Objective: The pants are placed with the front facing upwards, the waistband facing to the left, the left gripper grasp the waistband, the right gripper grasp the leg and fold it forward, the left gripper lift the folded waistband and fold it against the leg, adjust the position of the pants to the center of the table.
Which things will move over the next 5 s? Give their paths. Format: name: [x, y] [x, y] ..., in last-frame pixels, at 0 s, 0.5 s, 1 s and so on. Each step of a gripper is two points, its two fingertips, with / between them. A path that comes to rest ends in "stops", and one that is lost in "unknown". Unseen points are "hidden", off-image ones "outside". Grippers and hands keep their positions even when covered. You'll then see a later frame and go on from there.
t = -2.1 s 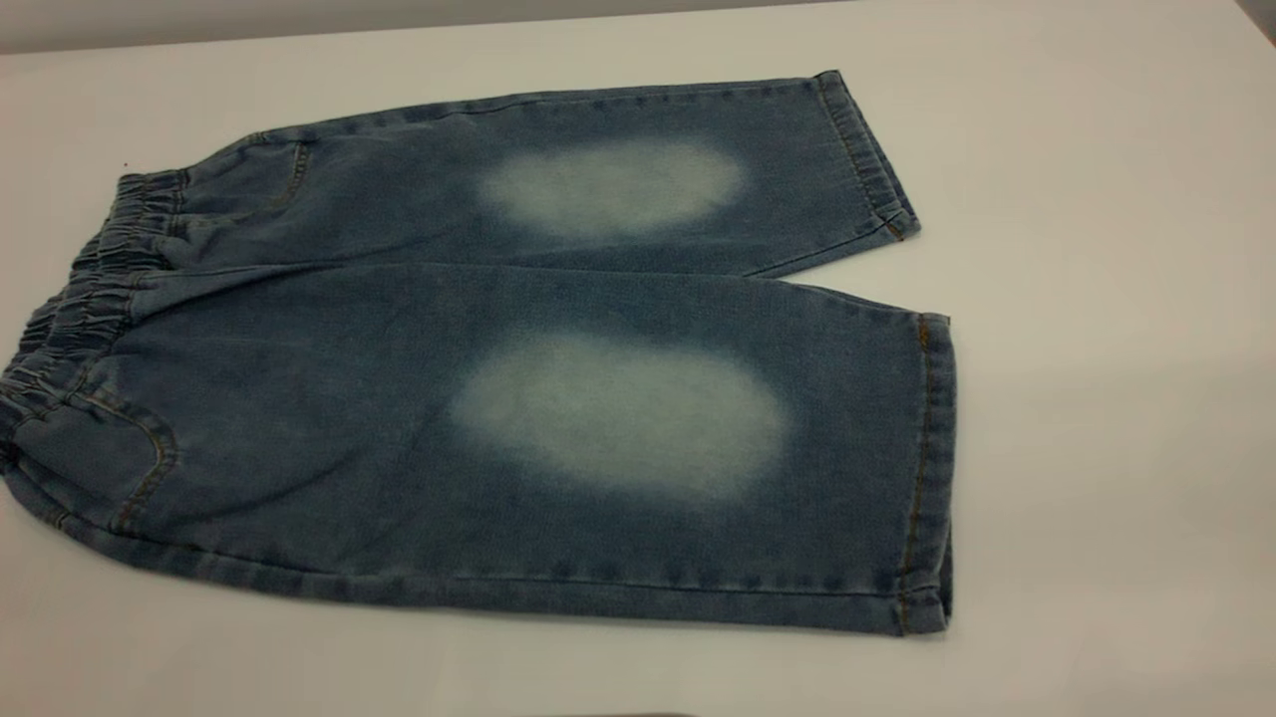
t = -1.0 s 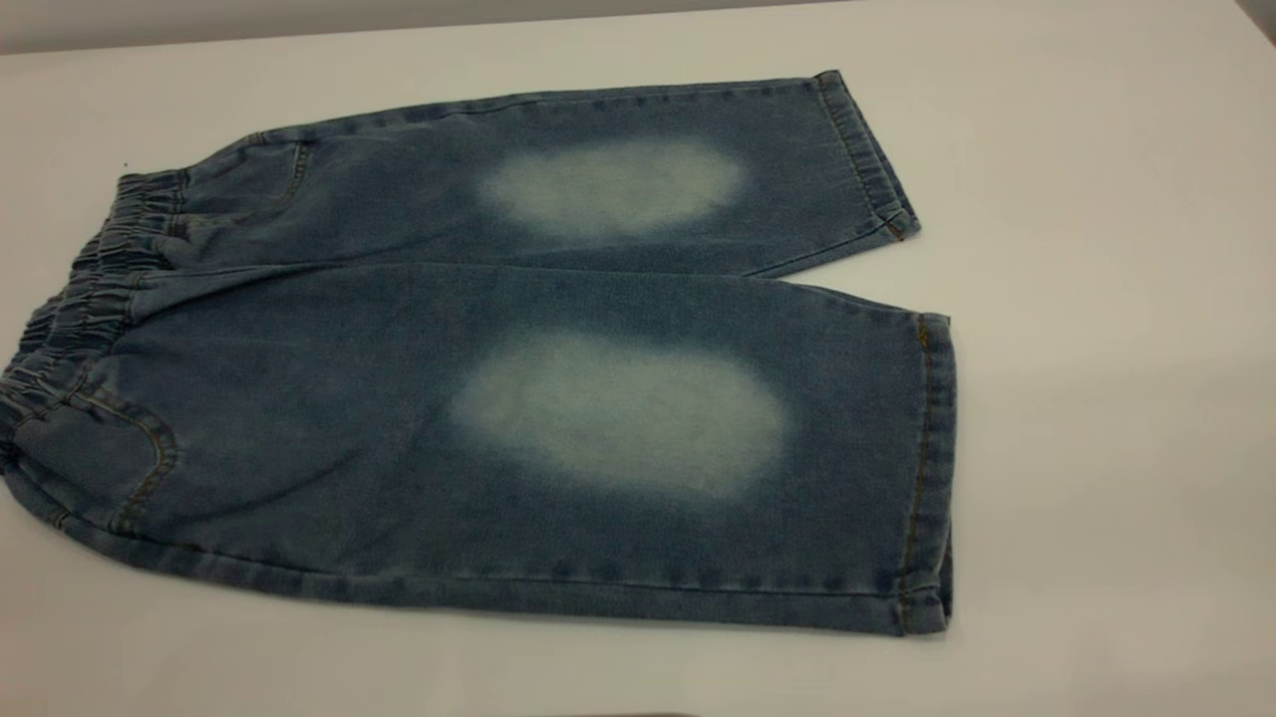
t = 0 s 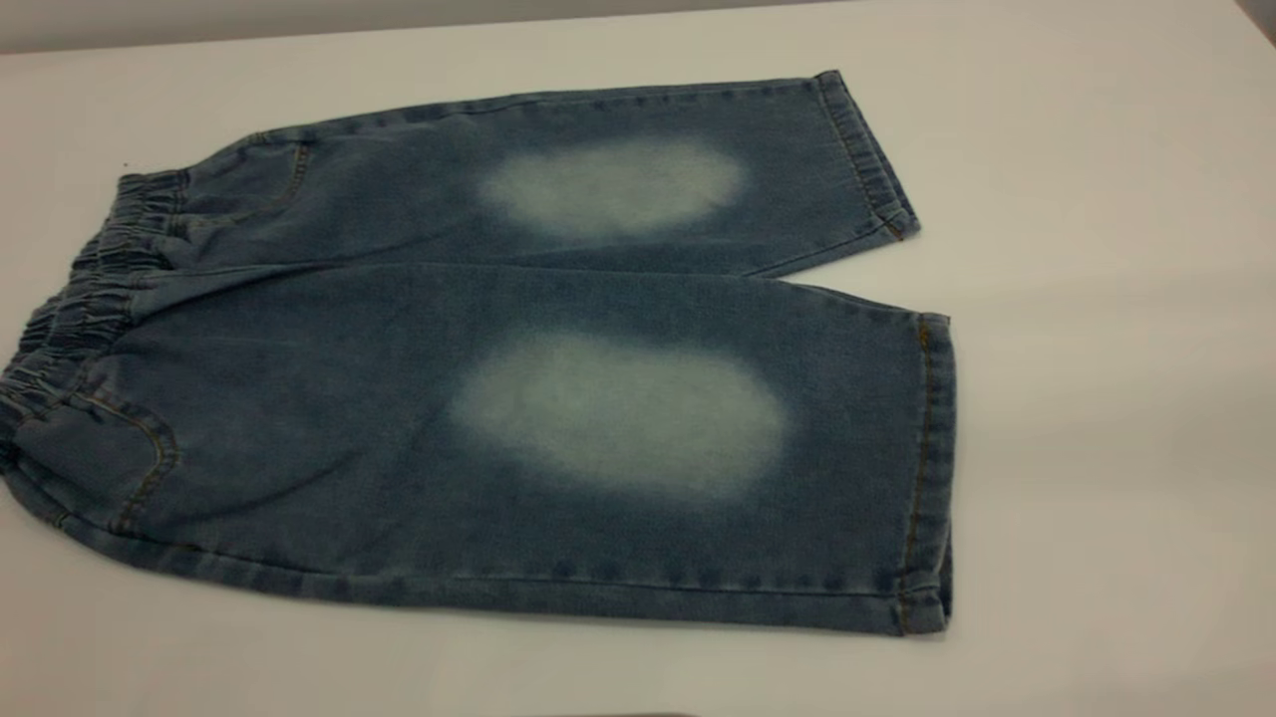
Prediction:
left gripper: outside outside outside outside [75, 416]/[26, 444] [87, 421]/[58, 434] [101, 392]/[84, 400] [96, 343]/[84, 353] stops
right gripper: outside outside outside [1148, 125]/[1274, 171] [1143, 125]/[1273, 171] [1108, 215]/[1241, 265] [1017, 448]/[1144, 510] [904, 587]/[1028, 650] [845, 559]/[958, 631] [801, 477]/[901, 551] [781, 495]/[872, 557]

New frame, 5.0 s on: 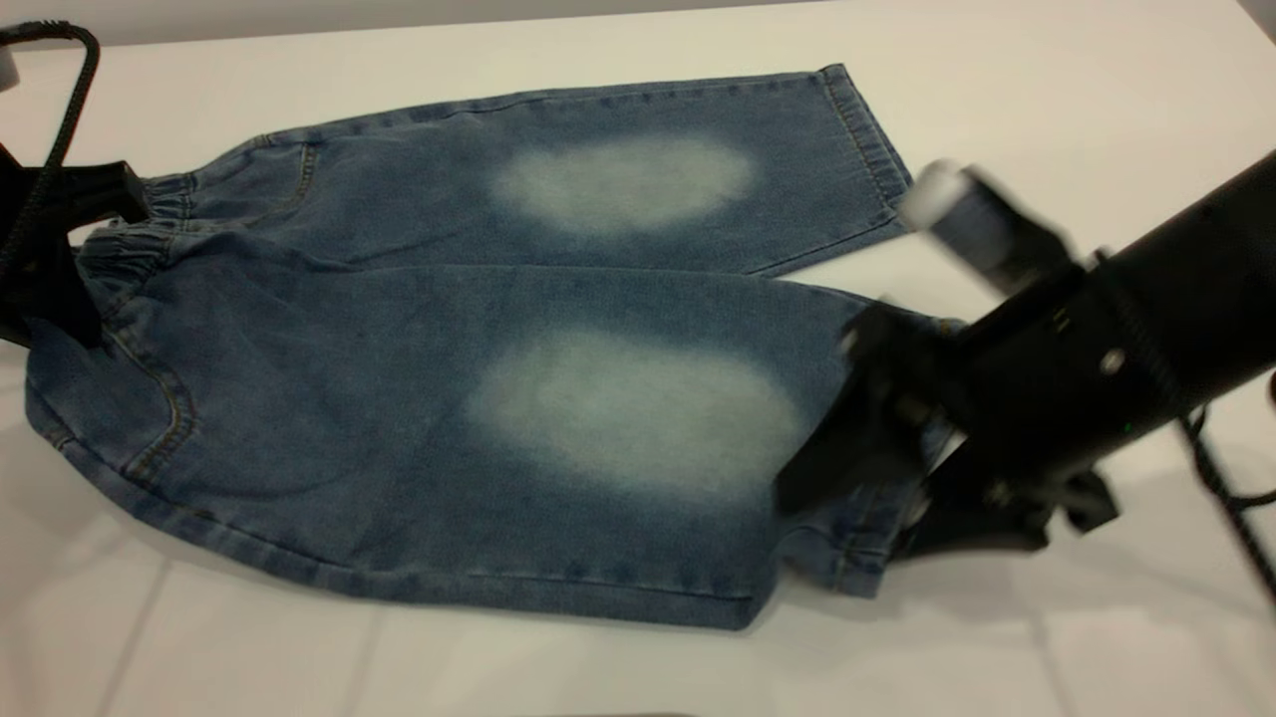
blue denim pants: [510, 354] [509, 352] [496, 329] [477, 263] [499, 207] [503, 196] [506, 184] [502, 183] stops
left gripper: [96, 345]/[84, 354] [94, 348]/[82, 358] [89, 330]/[77, 340] [106, 253]/[93, 263] [157, 178]/[143, 188] [149, 188]/[134, 198] [140, 198]/[124, 208] [158, 153]/[130, 196] [189, 93]/[143, 166] outside outside
right gripper: [780, 496]/[869, 558] [777, 533]/[828, 564] [760, 419]/[781, 434] [692, 135]/[715, 155] [705, 32]/[725, 52] [729, 33]/[746, 54] [752, 34]/[768, 56] [744, 17]/[770, 65] [718, 1]/[759, 69] [656, 0]/[711, 64] [568, 0]/[640, 70]

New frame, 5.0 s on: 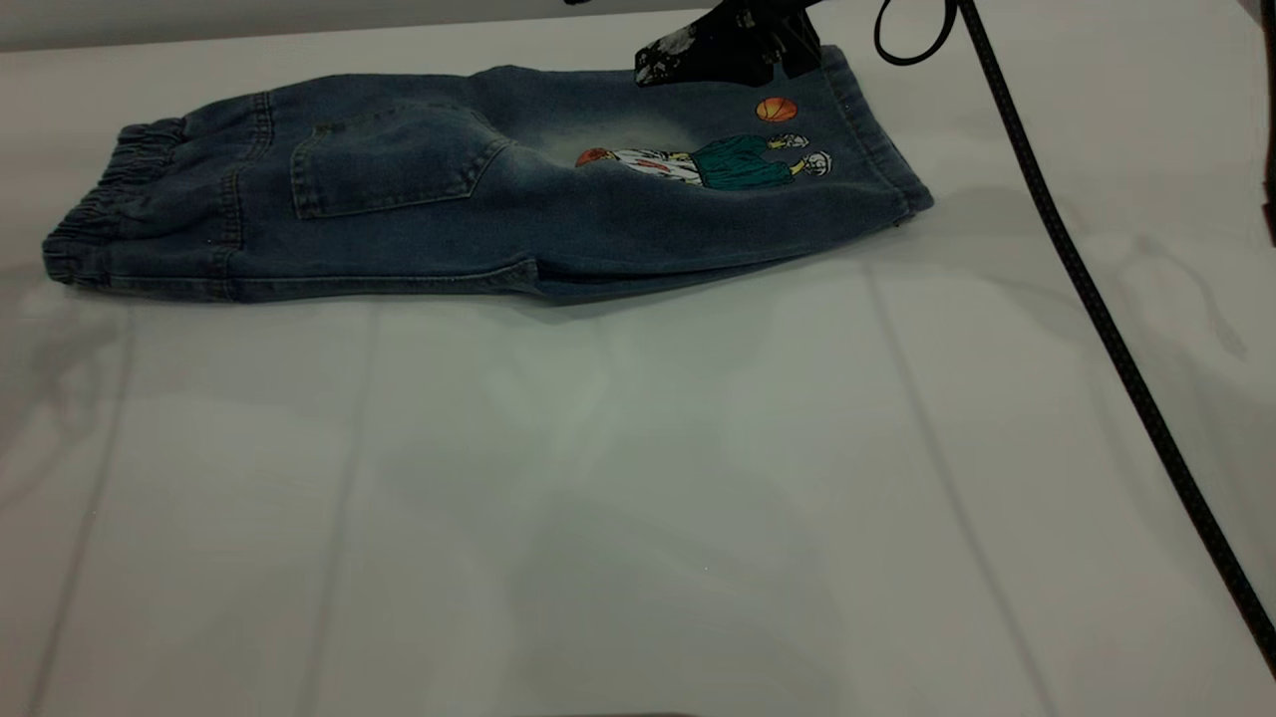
blue denim pants: [494, 185] [494, 185] [494, 185] [495, 184] [506, 181] [524, 176] [533, 173] [538, 166] [532, 161] [531, 169] [569, 181]
left gripper: outside [16, 167]/[0, 229] [8, 201]/[0, 275] [97, 221]/[37, 295] [145, 210]/[101, 284] [153, 179]/[121, 231] [147, 97]/[123, 128] [144, 52]/[124, 70] outside outside outside
right gripper: [568, 0]/[640, 70] [568, 6]/[642, 79] [568, 12]/[642, 84] [568, 13]/[642, 84] [569, 14]/[643, 84] [545, 14]/[622, 77] [487, 14]/[574, 62] [413, 79]/[505, 113] [418, 144]/[506, 164] [489, 172]/[570, 178] outside

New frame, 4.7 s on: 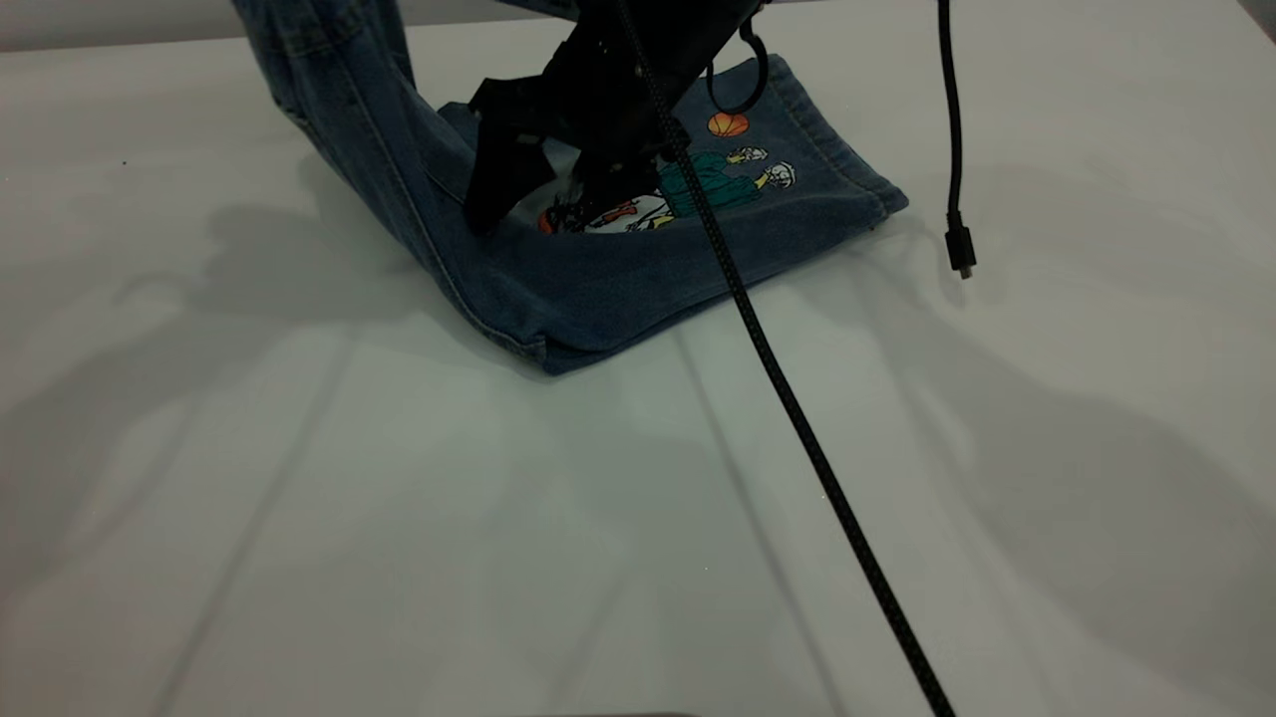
blue denim pants: [538, 173] [586, 185] [608, 187] [623, 197] [624, 197] [624, 197] [627, 198] [616, 212] [587, 242] [578, 251] [578, 251]
right gripper: [476, 221]/[556, 223] outside outside outside outside outside outside [602, 250]/[686, 205] [519, 263]/[629, 255] outside outside

